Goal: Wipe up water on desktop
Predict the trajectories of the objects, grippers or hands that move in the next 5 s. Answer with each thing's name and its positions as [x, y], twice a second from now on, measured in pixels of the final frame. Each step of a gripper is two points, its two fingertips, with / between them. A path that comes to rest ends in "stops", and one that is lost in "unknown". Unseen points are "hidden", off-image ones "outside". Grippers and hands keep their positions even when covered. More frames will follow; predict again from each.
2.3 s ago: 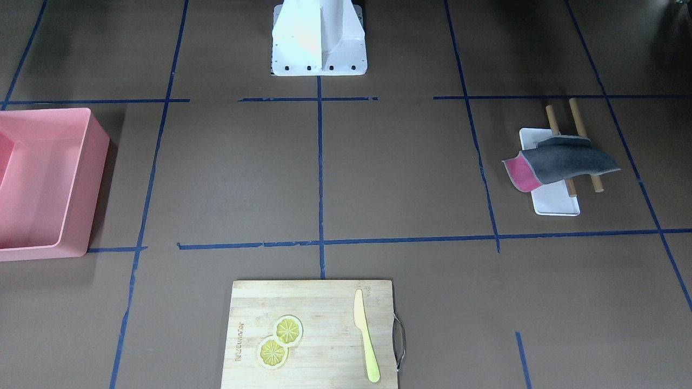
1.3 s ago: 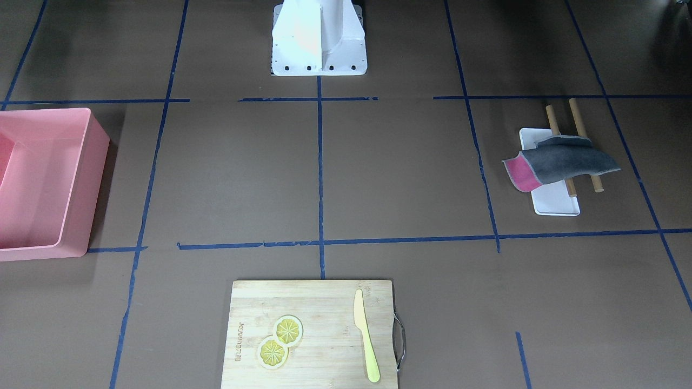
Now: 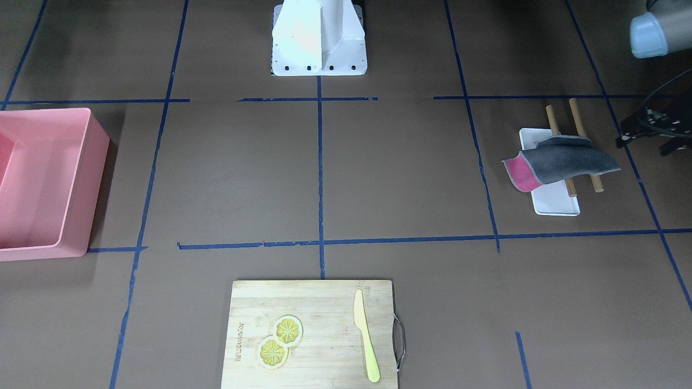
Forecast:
grey and pink cloth: [557, 162] [557, 162] [557, 162] [556, 162] [552, 161] [549, 161] [551, 158] [538, 157] [464, 158] [391, 159] [321, 159]
robot's left gripper: [659, 153]/[618, 146] [623, 159]/[584, 154] [613, 164]/[575, 159] [607, 168]/[572, 164] [596, 165]/[576, 162] [589, 161]/[581, 160] [584, 157]/[580, 156] [537, 147]/[535, 146] [421, 133]/[419, 133] [367, 138]/[365, 138] [330, 145]/[327, 146]
robot's right gripper: outside outside outside outside outside outside outside outside [28, 119]/outside [128, 121]/[91, 146] [229, 101]/[193, 127]

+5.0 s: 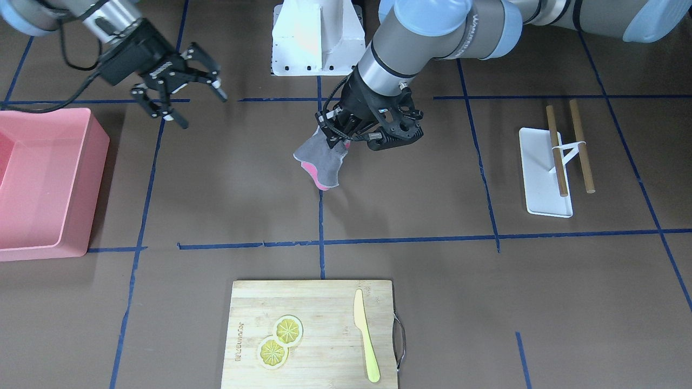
grey and pink cloth: [322, 160] [308, 150] [294, 140] [285, 129] [278, 117] [277, 115] [274, 118] [260, 126] [248, 134] [253, 142] [257, 150]
robot's left gripper: [332, 146]/[330, 146] [307, 133]/[305, 134] [300, 125]/[298, 126] [293, 114]/[290, 115] [283, 102]/[281, 103] [283, 101]/[280, 102] [300, 102]/[274, 108] [358, 124]/[322, 130] [410, 143]/[375, 148] [462, 139]/[425, 142] [546, 152]/[506, 154]
robot's right gripper: [224, 102]/[187, 128] [288, 88]/[251, 112] [300, 88]/[262, 111] [298, 98]/[259, 118] [298, 100]/[261, 118] [285, 112]/[274, 117] [278, 115]/[276, 116] [262, 126]/[260, 127] [223, 148]/[220, 148] [193, 142]/[191, 142] [223, 142]/[221, 142]

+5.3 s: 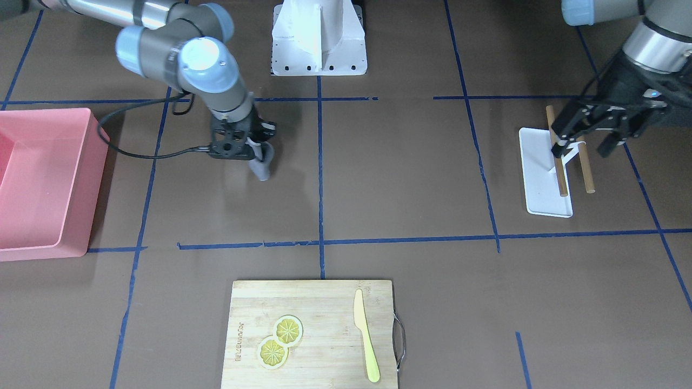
grey and pink cloth: [259, 155] [261, 148] [260, 144] [253, 144] [245, 144] [243, 149] [240, 153] [183, 149] [103, 140] [21, 131] [3, 146]
robot's left gripper: [595, 156]/[551, 157] [627, 158]/[581, 157] [669, 158]/[617, 156] outside/[644, 157] outside/[648, 158] outside/[648, 158] outside/[649, 158] outside/[649, 158] outside/[650, 158] outside/[661, 154] outside/[664, 149]
robot's right gripper: [257, 146]/[254, 146] [295, 144]/[293, 144] [232, 150]/[230, 150] [175, 152]/[173, 152] [243, 148]/[241, 147] [307, 156]/[305, 155] [257, 165]/[255, 165] [178, 162]/[176, 162] [115, 150]/[113, 150] [12, 142]/[9, 143] outside

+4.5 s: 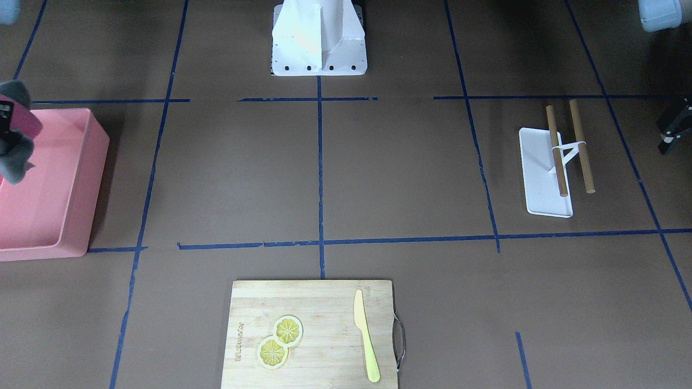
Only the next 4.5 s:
grey and pink cloth: [14, 131] [2, 147] [13, 157] [28, 165] [43, 174] stops
robot's left gripper: outside/[662, 154] outside/[664, 149] outside/[664, 145] outside/[663, 144] outside/[670, 129] outside/[677, 108] outside/[670, 98] outside/[675, 92] outside/[679, 99] outside/[678, 97]
robot's right gripper: [4, 143]/[1, 143] outside [5, 161]/outside [5, 155]/outside outside outside outside outside outside outside

